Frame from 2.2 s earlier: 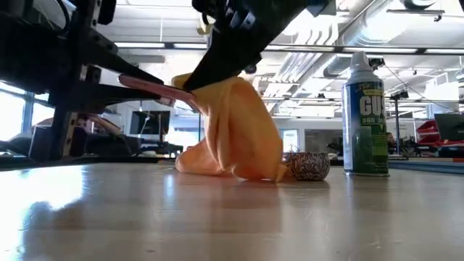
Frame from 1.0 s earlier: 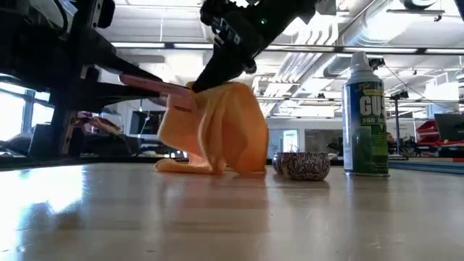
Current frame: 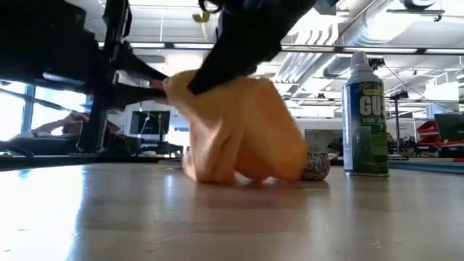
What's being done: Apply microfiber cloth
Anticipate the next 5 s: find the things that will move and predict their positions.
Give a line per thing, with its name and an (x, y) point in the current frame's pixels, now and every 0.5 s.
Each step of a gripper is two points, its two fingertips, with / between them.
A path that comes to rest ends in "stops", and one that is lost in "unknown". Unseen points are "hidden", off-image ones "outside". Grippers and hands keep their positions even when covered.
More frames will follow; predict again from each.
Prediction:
orange microfiber cloth: (239, 128) (220, 122) (188, 129) (204, 120) (221, 122) (189, 144) (162, 157) (185, 143) (197, 130) (191, 119) (186, 107)
pink smartphone: (173, 93) (168, 94) (165, 93) (172, 87) (166, 81) (150, 82) (156, 84) stops
left gripper: (170, 79)/(167, 94) (161, 79)/(157, 95) (155, 78)/(152, 95) (163, 71)/(163, 89) (162, 65)/(165, 82) (149, 70)/(148, 85) (157, 73)/(156, 86) stops
right gripper: (188, 88)/(194, 94) (210, 71)/(216, 76) (171, 70)/(177, 73) (162, 53)/(168, 58) (166, 46)/(171, 50) (181, 72)/(187, 77) (197, 92)/(205, 98) (175, 70)/(184, 75) (164, 55)/(172, 60) (167, 52)/(174, 57) (170, 49)/(176, 53)

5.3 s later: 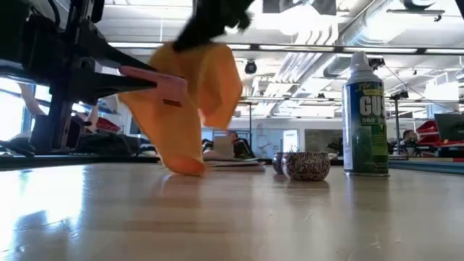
orange microfiber cloth: (183, 100) (182, 108) (182, 115) (195, 116) (214, 106) (207, 105) (198, 119) (198, 118) (194, 91) (190, 64) (184, 74)
pink smartphone: (158, 85) (159, 82) (159, 79) (159, 75) (158, 71) (161, 70) (164, 69) (164, 64) (164, 64) (164, 65) (162, 55)
left gripper: (157, 70)/(157, 85) (158, 66)/(157, 81) (158, 61)/(157, 76) (158, 57)/(157, 73) (157, 53)/(157, 70) (158, 50)/(159, 68) (161, 48)/(161, 66) (160, 44)/(160, 62) (161, 45)/(161, 62) (162, 45)/(162, 62) (158, 32)/(159, 49)
right gripper: (172, 47)/(177, 51) (169, 55)/(174, 59) (166, 63)/(171, 67) (181, 65)/(185, 69) (180, 54)/(185, 58) (152, 50)/(157, 54) (177, 68)/(183, 71) (187, 66)/(192, 69) (172, 36)/(178, 40) (157, 5)/(163, 10) (146, 24)/(152, 29)

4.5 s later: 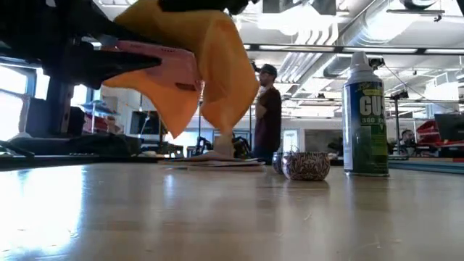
orange microfiber cloth: (190, 64) (184, 74) (175, 64) (191, 63) (197, 64) (186, 84) (188, 113) (191, 106) (189, 92) (189, 68) (207, 68)
pink smartphone: (164, 65) (162, 55) (162, 39) (162, 36) (162, 39) (162, 44) (162, 39) (162, 31) (161, 36) (161, 39) (174, 54)
left gripper: (162, 45)/(162, 62) (158, 32)/(159, 49) (160, 10)/(161, 28) (160, 6)/(162, 25) (161, 11)/(163, 30) (161, 15)/(163, 34) (161, 9)/(163, 28) (161, 2)/(163, 20) (160, 5)/(162, 24) (160, 3)/(163, 19) (171, 31)/(171, 45)
right gripper: (157, 5)/(163, 10) (146, 24)/(152, 29) (148, 13)/(154, 17) (152, 9)/(158, 13) (149, 10)/(155, 15) (154, 34)/(160, 38) (180, 61)/(186, 65) (189, 51)/(194, 55) (178, 40)/(183, 44) outside outside

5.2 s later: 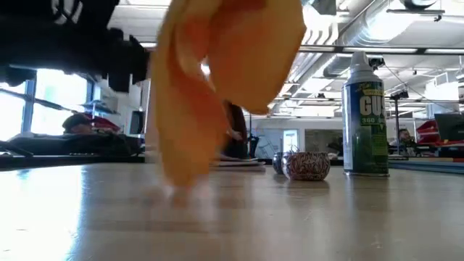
orange microfiber cloth: (216, 74) (214, 94) (212, 114) (203, 127) (184, 130) (177, 120) (171, 109) (172, 105) (186, 112) (200, 96) (211, 88)
pink smartphone: (183, 65) (174, 74) (165, 84) (160, 95) (160, 108) (153, 100) (147, 93) (142, 85) (138, 78) (139, 53) (141, 41)
left gripper: (177, 52)/(175, 65) (180, 64)/(181, 78) (183, 76)/(187, 90) (183, 86)/(187, 100) (178, 94)/(180, 107) (171, 88)/(173, 101) (164, 81)/(165, 94) (159, 74)/(160, 88) (157, 68)/(157, 83) (161, 48)/(162, 61) (166, 38)/(167, 50)
right gripper: outside outside outside (181, 62)/(187, 67) (173, 73)/(178, 76) (171, 65)/(177, 69) (169, 57)/(175, 61) (176, 51)/(182, 55) (197, 47)/(203, 51) (184, 26)/(190, 30) (171, 15)/(177, 19)

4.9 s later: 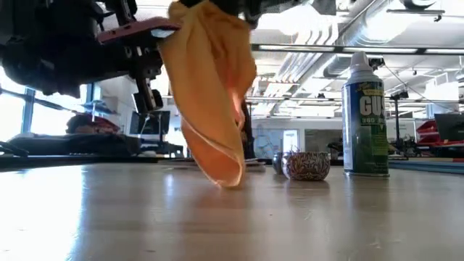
orange microfiber cloth: (212, 84) (206, 104) (207, 116) (181, 109) (155, 102) (157, 94) (176, 85) (195, 77) (207, 80) (211, 84) (211, 82)
pink smartphone: (141, 33) (142, 70) (177, 80) (182, 72) (187, 64) (186, 60) (183, 57) (179, 55) (178, 58) (181, 63) (188, 65)
left gripper: (164, 32)/(165, 44) (173, 62)/(174, 75) (188, 73)/(188, 86) (192, 64)/(193, 77) (196, 56)/(197, 68) (195, 52)/(196, 63) (191, 50)/(192, 61) (188, 49)/(187, 59) (185, 51)/(183, 62) (185, 56)/(183, 66) (192, 57)/(189, 68)
right gripper: (174, 9)/(180, 13) (161, 38)/(167, 44) (166, 54)/(172, 59) (171, 47)/(177, 52) (176, 40)/(182, 45) (179, 36)/(185, 41) (180, 34)/(185, 39) (181, 32)/(186, 37) (179, 36)/(183, 41) (175, 41)/(180, 46) (175, 45)/(180, 50)

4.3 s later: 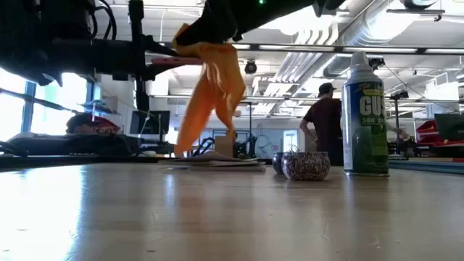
orange microfiber cloth: (212, 86) (211, 83) (211, 80) (211, 77) (212, 73) (200, 95) (197, 117) (235, 114) (229, 132) (210, 155) (203, 157)
pink smartphone: (178, 62) (185, 64) (192, 66) (193, 67) (188, 66) (172, 70) (144, 37) (99, 6) (58, 21) (21, 47) (6, 107)
left gripper: (183, 55)/(181, 65) (189, 57)/(187, 67) (196, 58)/(192, 69) (197, 59)/(193, 70) (190, 58)/(187, 70) (175, 66)/(172, 77) (140, 32)/(137, 41) outside outside (6, 28)/(14, 38) outside
right gripper: (175, 40)/(181, 45) (175, 44)/(180, 49) (174, 47)/(180, 52) (173, 47)/(179, 52) (171, 42)/(176, 47) (190, 29)/(195, 34) (191, 34)/(196, 40) (212, 29)/(216, 32) (207, 67)/(212, 70) (195, 116)/(200, 120) (171, 89)/(190, 98)

